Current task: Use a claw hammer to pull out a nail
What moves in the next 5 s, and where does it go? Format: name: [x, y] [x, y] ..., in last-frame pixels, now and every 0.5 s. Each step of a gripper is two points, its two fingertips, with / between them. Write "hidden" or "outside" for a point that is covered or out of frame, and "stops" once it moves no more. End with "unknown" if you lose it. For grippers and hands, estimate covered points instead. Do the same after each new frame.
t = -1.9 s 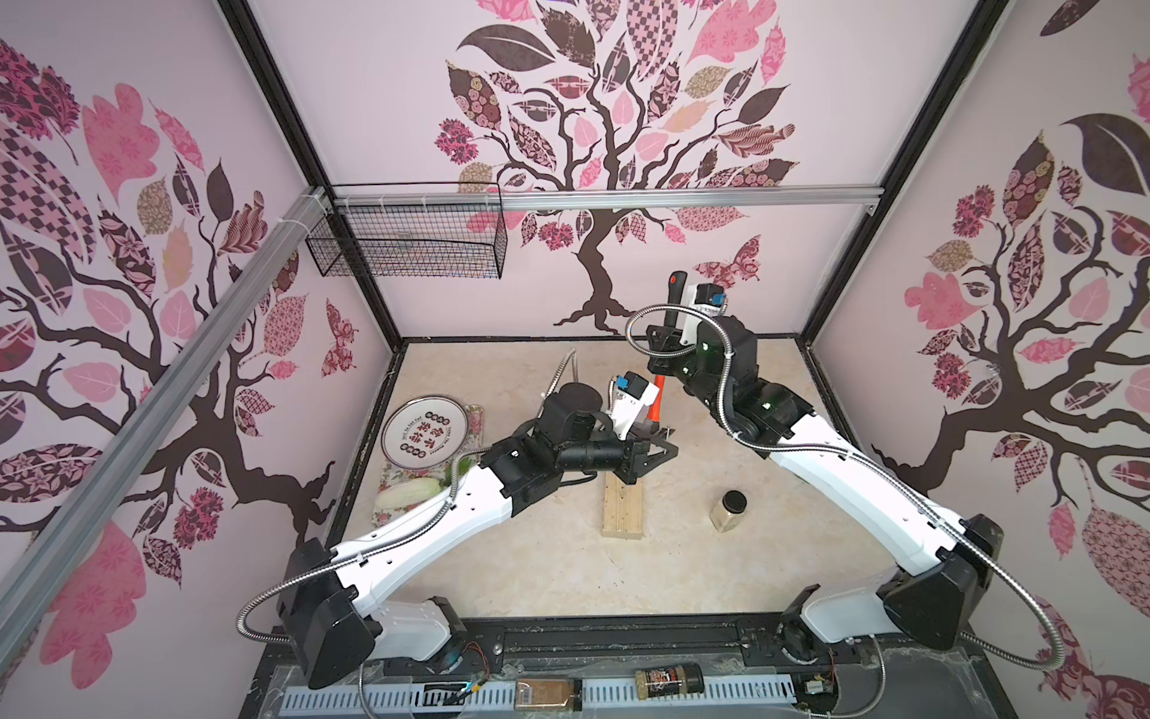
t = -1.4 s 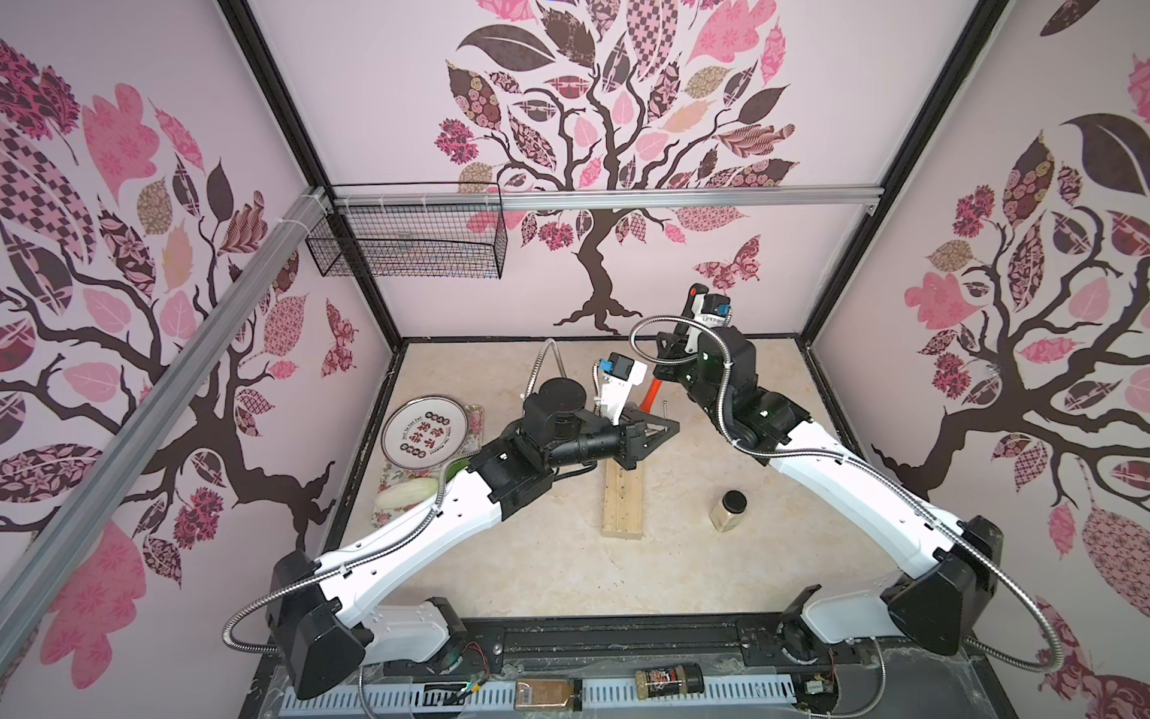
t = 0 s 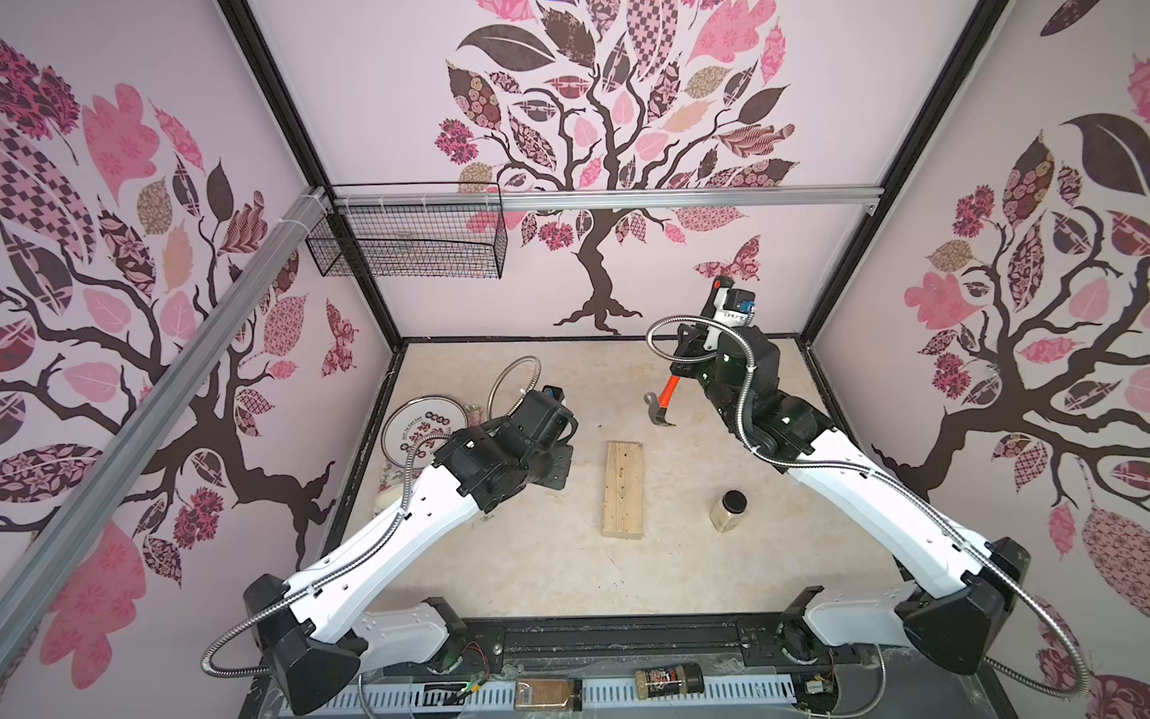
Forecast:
left gripper: [559, 482]/[564, 476] [556, 503]/[561, 499] [553, 525]/[559, 521] [551, 535]/[557, 532] [549, 546]/[555, 542] [547, 552]/[553, 548] [549, 550]/[558, 546] [556, 547]/[568, 541] [563, 544]/[578, 537] [603, 511]/[606, 498] [617, 490]/[610, 470]

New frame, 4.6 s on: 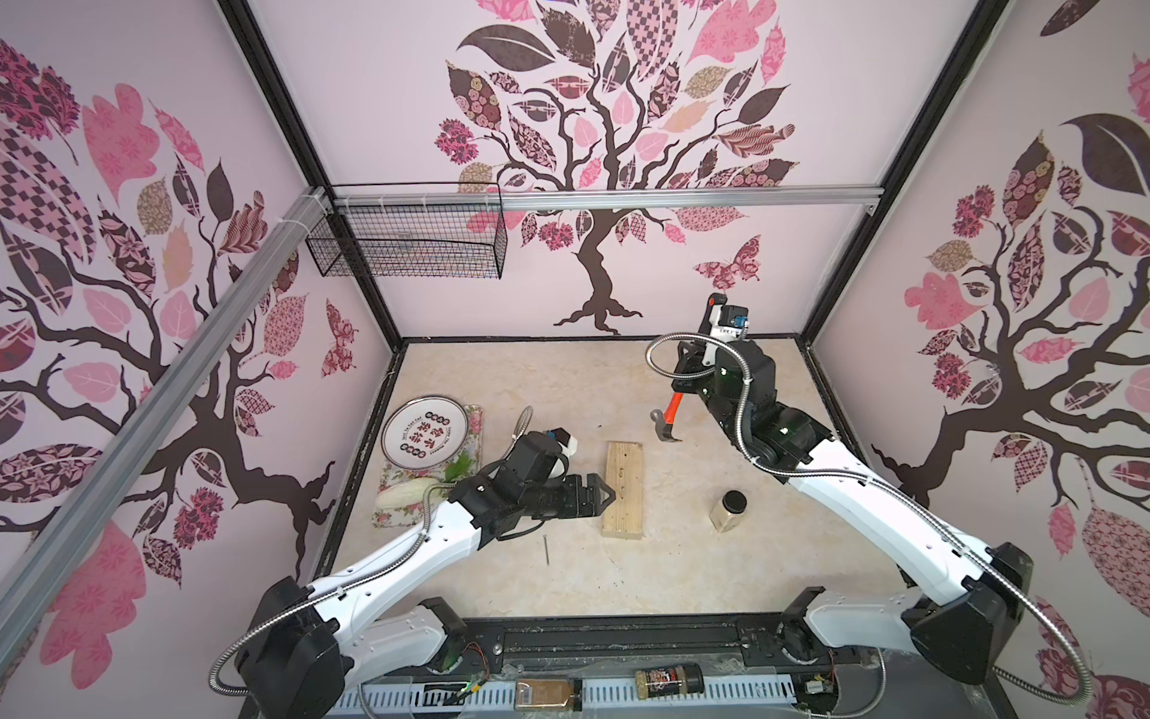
orange and black claw hammer: [686, 368] [677, 368] [665, 370] [658, 368] [658, 367] [647, 367] [639, 387] [632, 408] [626, 425] [633, 432] [633, 436]
left gripper: [613, 503]/[613, 489] [618, 487]/[609, 466] [616, 500]/[607, 473] [620, 498]/[609, 469] [622, 484]/[613, 460] [622, 498]/[611, 473] [622, 503]/[610, 478] [622, 509]/[610, 482] stops
right gripper: [674, 383]/[686, 386] [667, 381]/[679, 385] [654, 379]/[667, 383] [647, 377]/[659, 381] [647, 376]/[659, 379] [636, 377]/[649, 381] [628, 398]/[641, 402] [621, 419]/[634, 423] [614, 437]/[628, 441] [620, 445]/[634, 448] [622, 450]/[636, 454]

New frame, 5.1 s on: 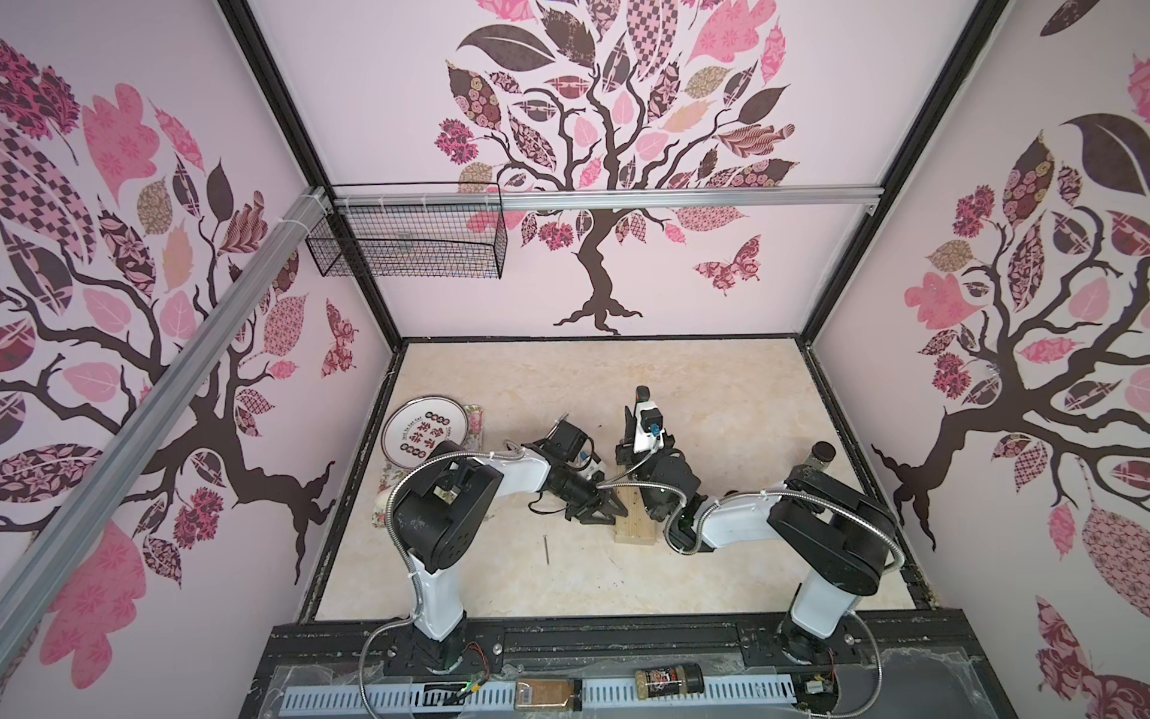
orange and black claw hammer: [632, 437] [628, 427] [624, 417] [628, 398] [623, 386] [622, 377] [630, 369] [637, 367] stops
left gripper: [627, 514]/[613, 487] [627, 515]/[614, 488] [627, 516]/[615, 489] [627, 516]/[615, 489] [627, 516]/[615, 489] [627, 500]/[615, 475] [634, 474]/[624, 454] [642, 462]/[635, 448] [644, 454]/[639, 443] stops
right gripper: [622, 451]/[636, 455] [620, 442]/[634, 444] [618, 433]/[632, 433] [621, 411]/[635, 411] [616, 393]/[630, 393] [615, 375]/[629, 377] [622, 368]/[637, 370] [628, 370]/[642, 372] stops

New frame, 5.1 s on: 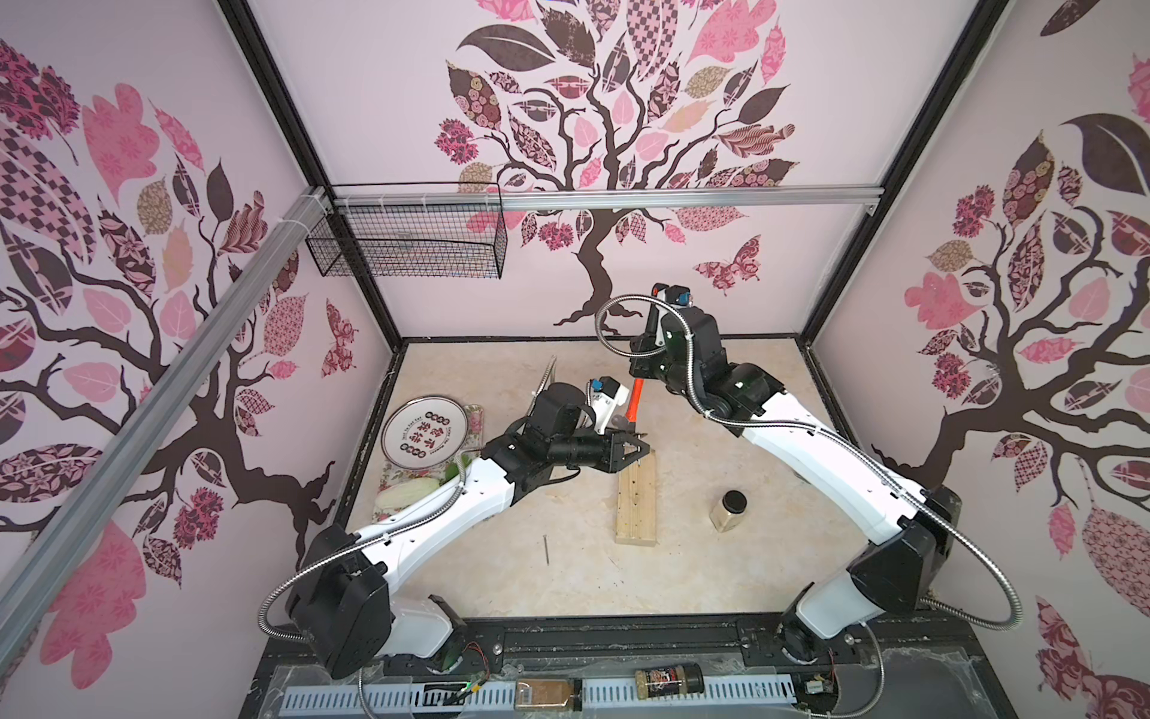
orange and black claw hammer: [641, 368] [645, 371] [649, 374] [658, 377] [670, 379] stops
left gripper: [650, 451]/[647, 446] [641, 458]/[639, 453] [633, 465]/[630, 459] [603, 490]/[603, 485] [559, 528]/[562, 523] [568, 541]/[571, 536] [568, 545]/[571, 540] stops
right gripper: [634, 370]/[647, 372] [637, 376]/[650, 377] [640, 381]/[653, 383] [648, 385]/[661, 387] [659, 388]/[672, 392] stops

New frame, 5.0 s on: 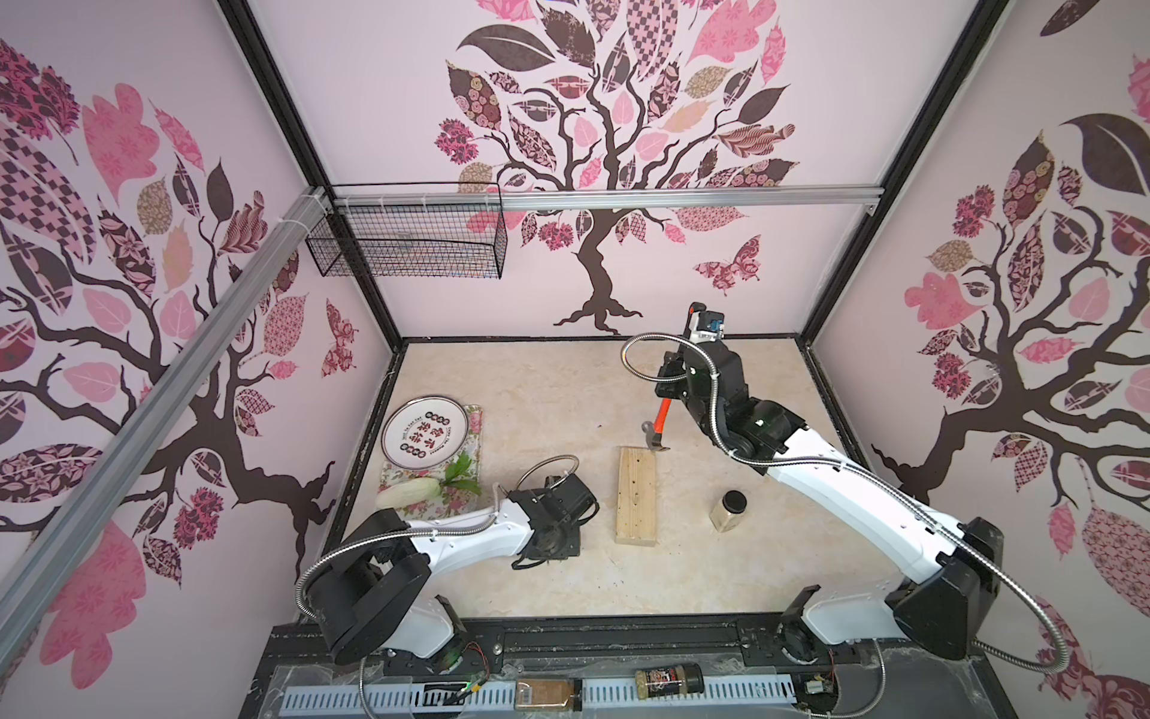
left gripper: [561, 548]/[570, 545] [579, 537]/[586, 528] [598, 526]/[603, 511] [619, 503]/[621, 486] [636, 469]/[635, 454] [645, 471]/[644, 457] [651, 481]/[648, 468] [648, 480]/[644, 466] stops

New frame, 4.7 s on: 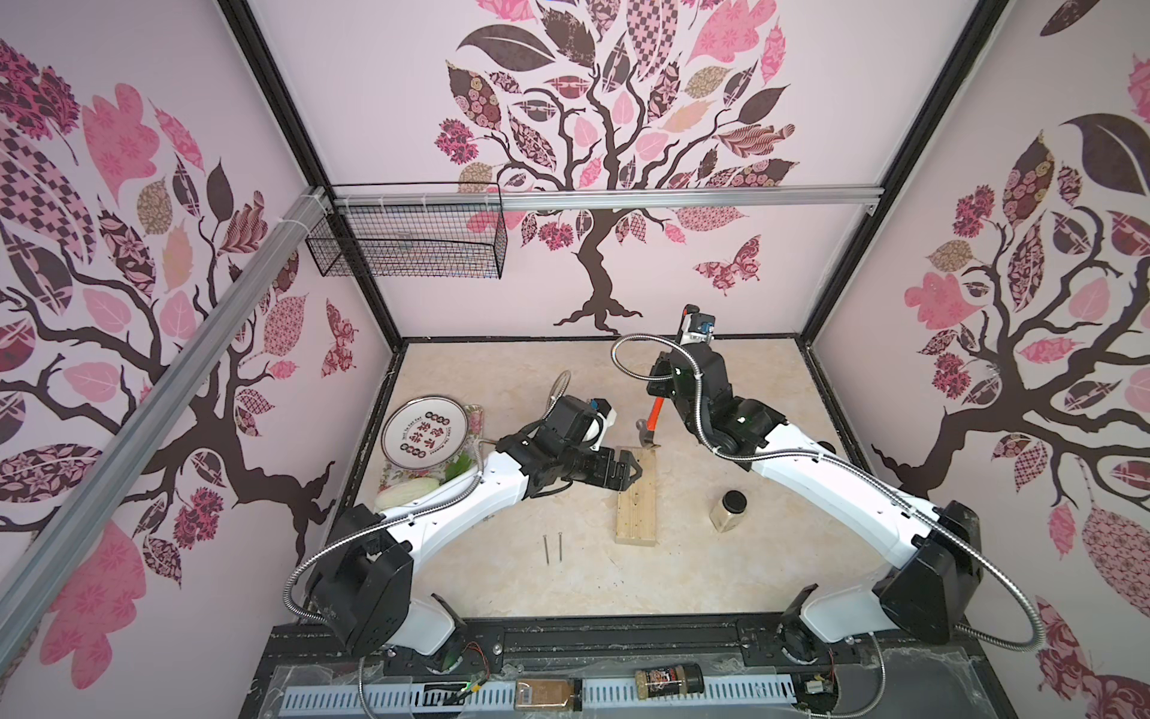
orange and black claw hammer: [665, 377] [665, 377] [664, 375] [659, 372] [647, 404] [644, 424] [646, 439] [647, 448] [646, 447] [643, 439] [643, 412]
left gripper: [641, 476]/[638, 464] [641, 476]/[638, 464] [641, 477]/[637, 464] [631, 482]/[627, 467] [638, 518]/[635, 502] stops
right gripper: [652, 388]/[665, 392] [652, 388]/[665, 392] [652, 386]/[664, 390] [647, 383]/[659, 386] [636, 414]/[649, 418] [631, 436]/[645, 440] [632, 452]/[647, 455] [631, 463]/[646, 467] [633, 463]/[647, 467] [634, 455]/[649, 457] [634, 426]/[649, 428]

